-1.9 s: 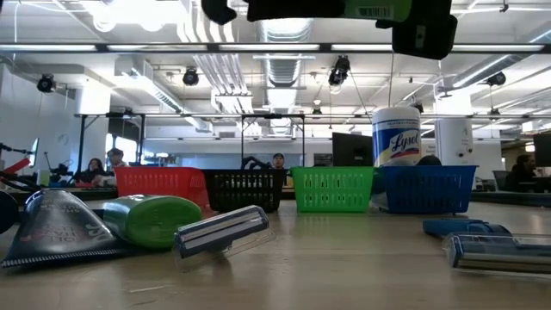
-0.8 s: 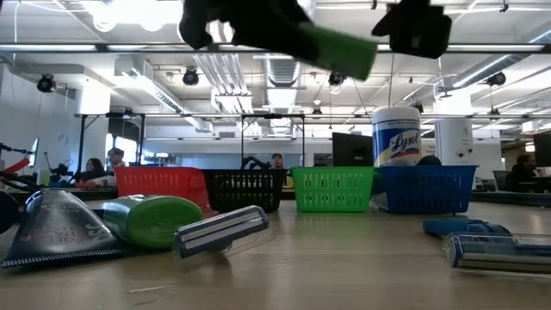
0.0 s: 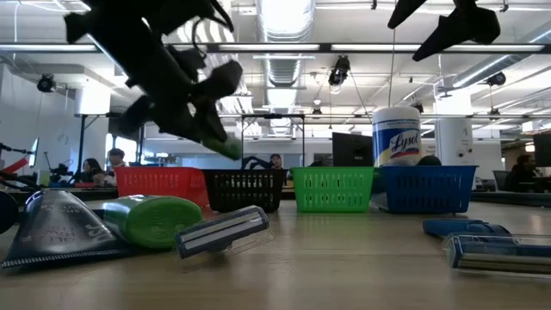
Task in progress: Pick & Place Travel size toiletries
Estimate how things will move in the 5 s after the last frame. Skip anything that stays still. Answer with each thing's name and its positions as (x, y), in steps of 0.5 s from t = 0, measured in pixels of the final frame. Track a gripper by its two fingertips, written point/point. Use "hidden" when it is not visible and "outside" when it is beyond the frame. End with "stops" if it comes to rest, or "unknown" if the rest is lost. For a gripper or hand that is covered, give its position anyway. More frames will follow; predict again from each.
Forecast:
green deodorant stick: (152, 221) (152, 221) (152, 221) (152, 221) (152, 221) (156, 220) (180, 170) (221, 127) hidden hidden hidden
dark shave butter tube: (64, 230) (64, 230) (64, 230) (64, 230) (62, 220) (49, 225) (39, 231) stops
blue disposable razor: (223, 236) (223, 236) (223, 236) (223, 236) (223, 236) (240, 233) (251, 231) stops
robot's left gripper: (214, 142)/(225, 139) (230, 165)/(248, 161) (218, 110)/(193, 92) (180, 181)/(112, 192) (179, 218)/(99, 232) (168, 246)/(105, 256) (163, 174)/(135, 171) (212, 135)/(230, 124) (238, 171)/(261, 159) (254, 137)/(274, 118) (103, 137)/(16, 123)
robot's right gripper: (390, 29)/(414, 59) (390, 33)/(414, 63) (415, 40)/(430, 72) (419, 64)/(437, 92) (420, 78)/(438, 103) (420, 79)/(438, 102) (419, 76)/(437, 101) (403, 75)/(430, 98) (400, 74)/(433, 100) (412, 77)/(440, 102) (426, 103)/(433, 128)

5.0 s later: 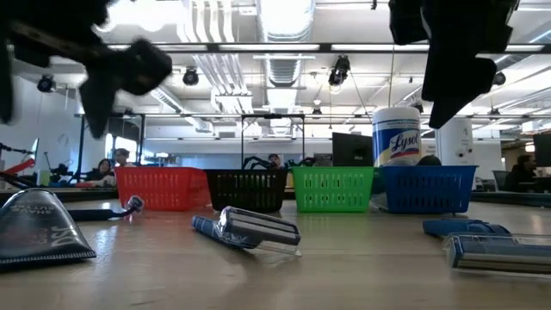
dark shave butter tube: (39, 231) (39, 231) (39, 231) (98, 164) (145, 163) (164, 197) hidden hidden hidden hidden hidden
dark tube with round cap: (4, 209) (4, 209) (4, 209) (4, 209) (4, 209) (4, 209) (4, 209) hidden hidden hidden (17, 118)
robot's left gripper: (103, 137)/(16, 123) (102, 178)/outside (77, 244)/outside (84, 198)/(53, 198) (165, 128)/(178, 124) (163, 166)/(188, 161) (45, 107)/outside (4, 205)/outside outside outside outside
robot's right gripper: (426, 103)/(433, 128) (420, 113)/(429, 138) (418, 110)/(430, 138) (416, 99)/(425, 124) (403, 92)/(422, 114) (405, 91)/(425, 116) (411, 94)/(425, 116) (410, 94)/(427, 118) (409, 103)/(427, 123) (408, 106)/(427, 125) (408, 109)/(424, 124)

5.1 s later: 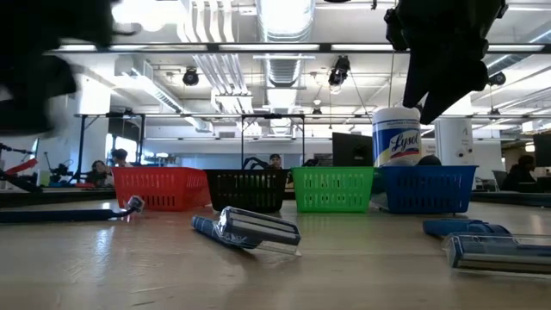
dark tube with round cap: (17, 118) (98, 147) (179, 176) hidden hidden hidden hidden hidden hidden hidden hidden
blue disposable razor: (71, 214) (71, 214) (71, 214) (71, 214) (71, 214) (71, 214) (71, 214) (119, 139) hidden hidden hidden
robot's left gripper: (44, 137)/(34, 128) (189, 139)/(199, 135) (184, 176)/(199, 172) (188, 128)/(196, 112) (104, 162)/(89, 161) (54, 213)/(24, 223) (50, 234)/(38, 239) (97, 158)/(95, 157) (249, 13)/(249, 10) outside outside
robot's right gripper: (407, 109)/(422, 124) (393, 111)/(416, 127) (393, 112)/(419, 128) (402, 115)/(422, 129) (403, 116)/(421, 130) (409, 112)/(428, 128) (408, 111)/(428, 128) (388, 77)/(405, 105) outside/(328, 26) outside/(305, 12) outside/(303, 16)

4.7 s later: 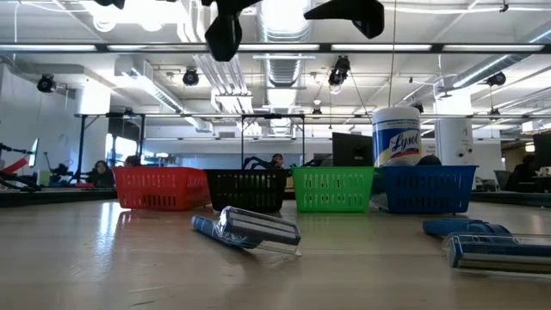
blue disposable razor: hidden hidden (291, 15) (325, 102) (319, 167) hidden hidden hidden hidden hidden hidden
blue disposable razor: (489, 246) (489, 246) (489, 246) (489, 246) (489, 246) (489, 246) (489, 246) (489, 246) (486, 243) (458, 217) (346, 124)
robot's left gripper: outside outside (299, 14)/(300, 8) (268, 79)/(279, 56) (202, 121)/(201, 108) (205, 123)/(197, 117) (195, 124)/(190, 113) (182, 131)/(177, 121) (176, 134)/(163, 129) (172, 136)/(152, 133) (165, 140)/(144, 141)
robot's right gripper: outside/(304, 15) outside/(301, 14) (295, 9)/(296, 12) (319, 98)/(322, 100) (311, 168)/(319, 173) (303, 145)/(327, 161) (387, 116)/(434, 137) (408, 190)/(496, 223) (394, 235)/(464, 243) (431, 227)/(439, 228) (341, 126)/(345, 126)

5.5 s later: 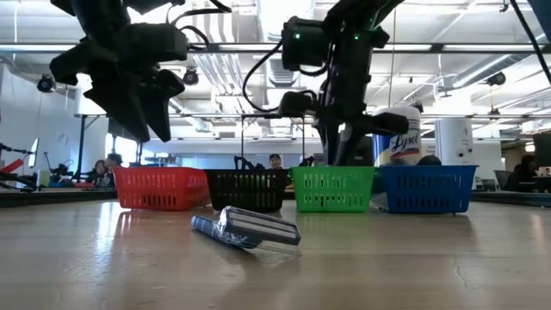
blue disposable razor: (332, 178) (332, 200) hidden hidden hidden hidden hidden hidden hidden hidden hidden
blue disposable razor: (247, 231) (247, 231) (247, 231) (247, 231) (247, 231) (265, 209) (294, 172) (324, 134) hidden hidden hidden
robot's left gripper: (168, 140)/(148, 141) (173, 138)/(155, 138) (164, 139)/(143, 134) (129, 133)/(98, 127) (102, 138)/(56, 126) (85, 141)/(36, 129) (88, 121)/(40, 107) (96, 121)/(51, 110) (117, 120)/(80, 116) (123, 118)/(91, 116) (126, 109)/(93, 102)
robot's right gripper: (330, 170)/(333, 171) (316, 169)/(342, 173) (293, 147)/(328, 156) (274, 132)/(323, 154) (224, 155)/(287, 185) (172, 210)/(238, 217) (252, 256)/(284, 248) (340, 206)/(343, 206) (308, 115)/(308, 115) (318, 131)/(320, 132) (323, 106)/(339, 113)

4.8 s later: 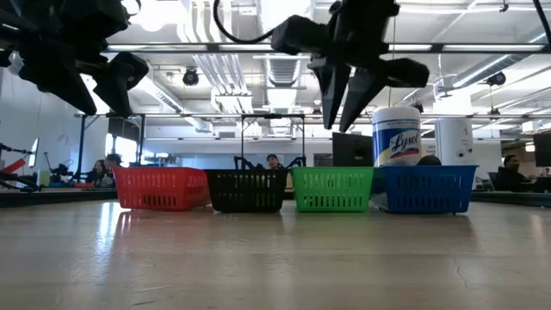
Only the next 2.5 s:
robot's left gripper: (128, 115)/(96, 112) (147, 86)/(120, 68) (199, 22)/outside (204, 34)/(210, 10) (183, 54)/(178, 28) (159, 84)/(155, 60)
robot's right gripper: (328, 129)/(339, 132) (303, 76)/(310, 82) (388, 40)/(389, 43) (429, 4)/(427, 10) (441, 11)/(432, 24) (444, 32)/(432, 50)

